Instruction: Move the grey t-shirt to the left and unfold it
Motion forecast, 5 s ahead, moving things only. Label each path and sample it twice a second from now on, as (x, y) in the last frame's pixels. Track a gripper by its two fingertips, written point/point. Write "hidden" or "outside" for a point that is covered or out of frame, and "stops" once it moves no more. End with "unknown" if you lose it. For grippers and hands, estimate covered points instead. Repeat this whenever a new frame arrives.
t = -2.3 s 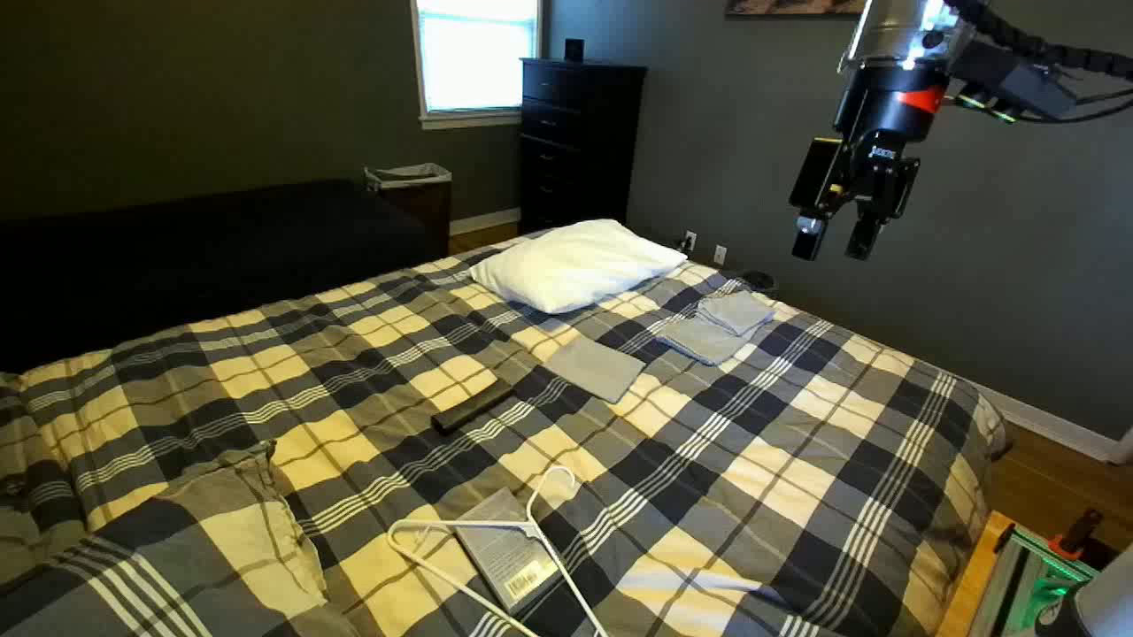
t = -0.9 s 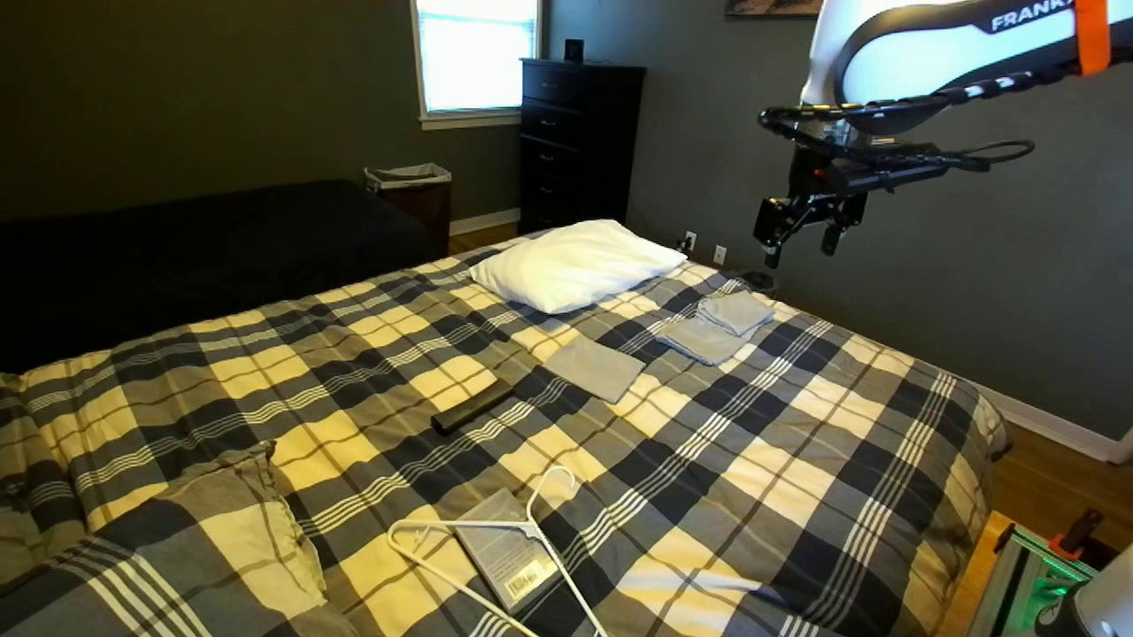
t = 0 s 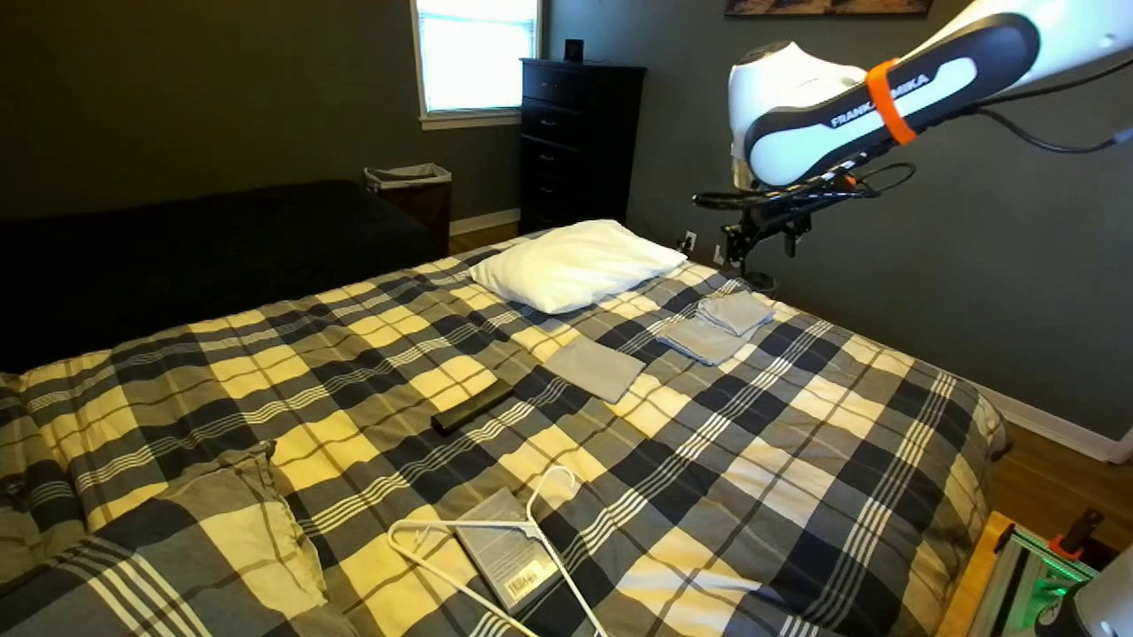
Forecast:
gripper: (789, 254)/(744, 273) (782, 287)/(744, 310) (775, 293)/(738, 315) (747, 263)/(715, 285) (740, 266)/(709, 287) (723, 286)/(697, 311) (699, 317)/(677, 341) (704, 329)/(685, 353) (698, 337)/(679, 360) (711, 337)/(691, 359) (710, 342)/(697, 356)

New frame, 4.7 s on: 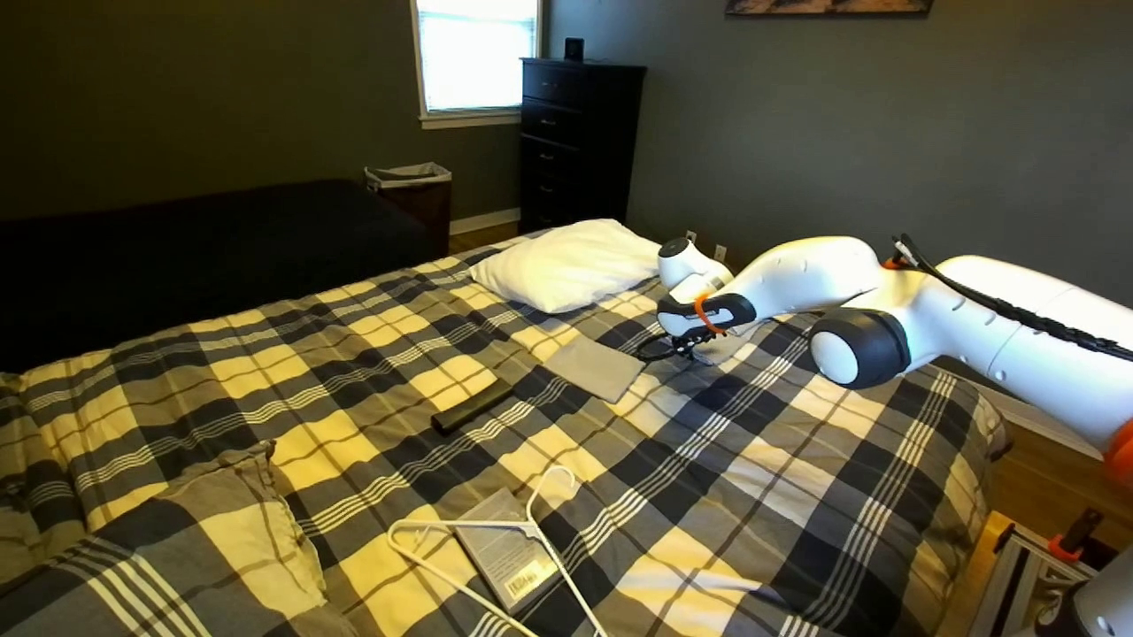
grey t-shirt: (715, 327) (715, 327) (715, 329) (711, 329) (689, 333) (641, 347) stops
gripper: (713, 337)/(693, 358) (709, 343)/(696, 356) (703, 352)/(700, 354) (695, 347)/(694, 347) (639, 323)/(639, 324) (590, 346)/(590, 347) (587, 336)/(590, 350) (639, 314)/(642, 342) (648, 313)/(648, 338) (662, 332)/(652, 353) (682, 325)/(661, 339)

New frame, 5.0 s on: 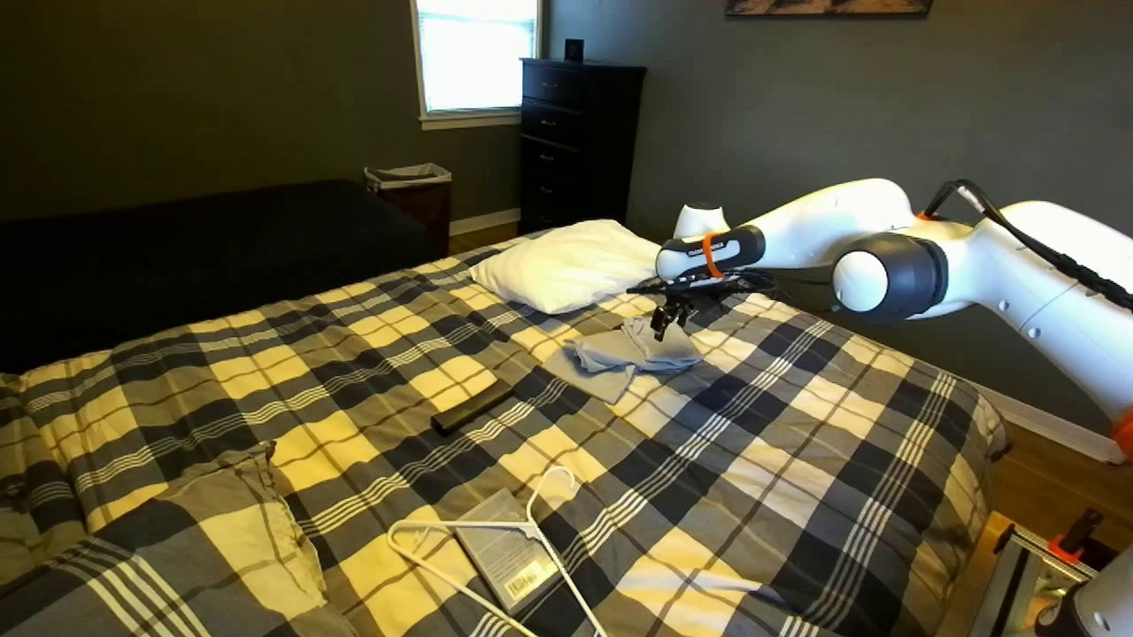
gripper: (682, 325)/(661, 339) (685, 322)/(658, 331) (676, 328)/(644, 332) (670, 338)/(636, 344) (689, 350)/(655, 356) (687, 343)/(654, 349) (684, 320)/(653, 328) (664, 319)/(633, 324) (655, 328)/(623, 333) (666, 341)/(634, 346) (675, 346)/(643, 348)

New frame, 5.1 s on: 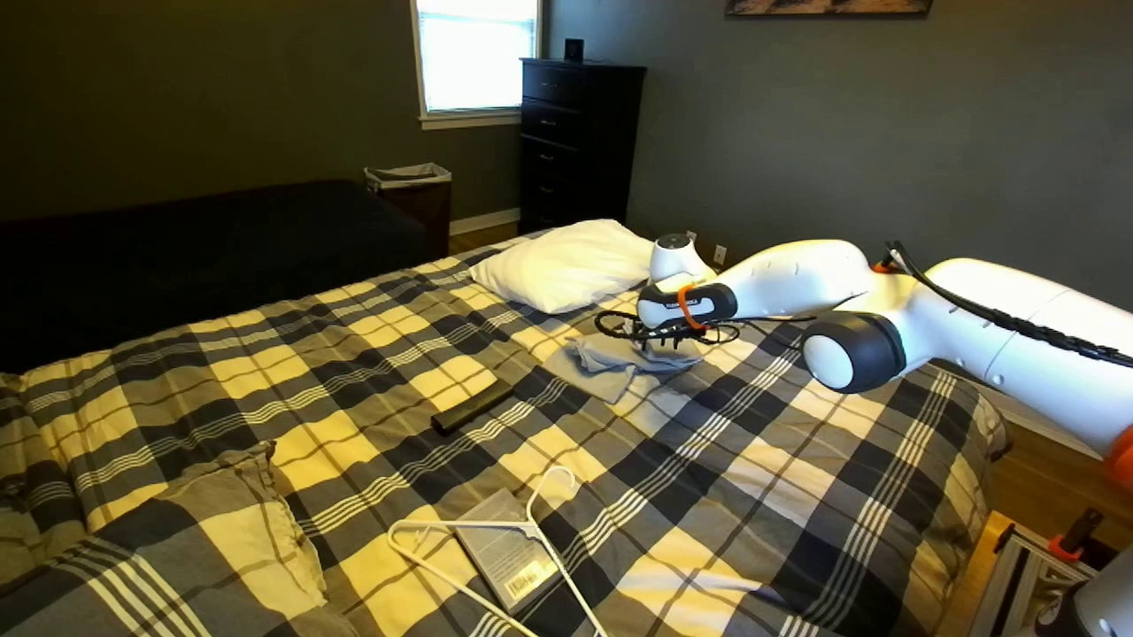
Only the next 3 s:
grey t-shirt: (635, 350) (635, 349) (642, 347) (652, 344) (662, 341) (673, 341) (682, 341)
gripper: (675, 346)/(646, 348) (666, 346)/(655, 346) (671, 327)/(670, 327) (714, 331)/(714, 331) (738, 319)/(738, 319) (772, 328)/(764, 325) (771, 316)/(746, 304)

